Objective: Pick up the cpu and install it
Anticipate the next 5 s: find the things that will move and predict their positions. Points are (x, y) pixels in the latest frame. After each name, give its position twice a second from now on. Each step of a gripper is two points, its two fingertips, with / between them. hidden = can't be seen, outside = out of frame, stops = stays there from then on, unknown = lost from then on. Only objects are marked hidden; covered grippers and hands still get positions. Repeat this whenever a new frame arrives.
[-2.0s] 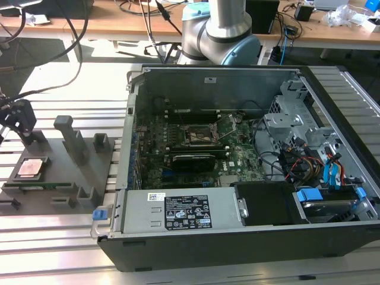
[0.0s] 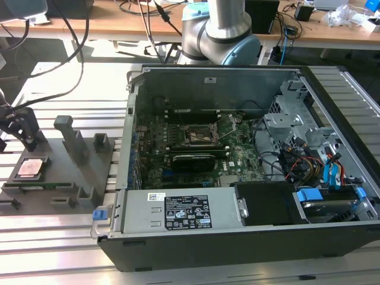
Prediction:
gripper: (32, 150)/(4, 151) (32, 151)/(4, 152) (33, 152)/(5, 153) (34, 154)/(6, 154) (37, 159)/(11, 159) (40, 162)/(13, 163) (41, 164)/(15, 165) (42, 166)/(15, 167) (43, 167)/(16, 168) (43, 168)/(18, 170) (44, 169)/(18, 171)

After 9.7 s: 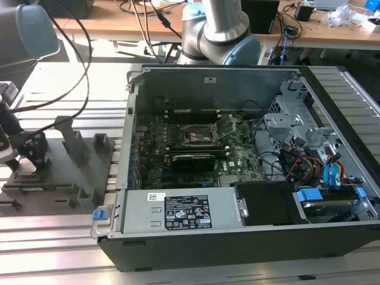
square silver CPU chip: (27, 166) (25, 164) (24, 162) (22, 160) (20, 158) (18, 156) (16, 154) (14, 151) (11, 148) (9, 145) (7, 142)
gripper: (40, 169)/(19, 171) (38, 168)/(17, 169) (38, 166)/(16, 168) (36, 165)/(15, 166) (34, 162)/(12, 163) (32, 159)/(10, 161) (30, 157)/(8, 158) (28, 154)/(5, 155) (26, 151)/(3, 153) (24, 149)/(1, 150) (22, 146)/outside

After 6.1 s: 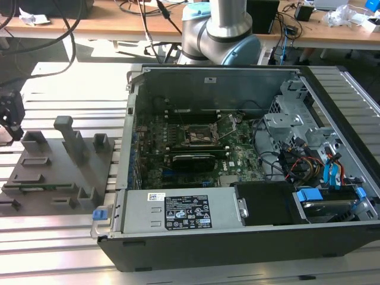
square silver CPU chip: (2, 135) (1, 131) (0, 127) hidden hidden hidden hidden hidden hidden hidden hidden
gripper: (17, 139)/outside (14, 134)/outside (10, 130)/outside (7, 125)/outside (4, 122)/outside (1, 118)/outside outside outside outside outside outside

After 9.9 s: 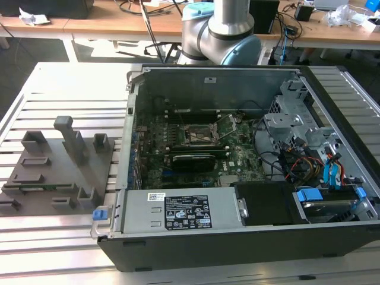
gripper: outside outside outside outside outside outside outside outside (4, 29)/outside (11, 35)/outside (16, 40)/outside

